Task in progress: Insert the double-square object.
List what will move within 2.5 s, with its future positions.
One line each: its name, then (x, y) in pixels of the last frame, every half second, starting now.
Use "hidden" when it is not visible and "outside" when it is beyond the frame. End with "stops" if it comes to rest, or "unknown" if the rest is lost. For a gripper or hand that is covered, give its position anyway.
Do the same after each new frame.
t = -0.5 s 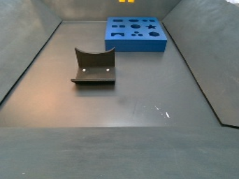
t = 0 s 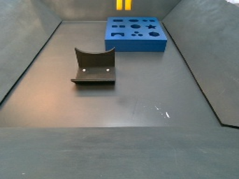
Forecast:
yellow double-square peg: (124, 4) (119, 8) (115, 10) (116, 12) (118, 12) (118, 13)

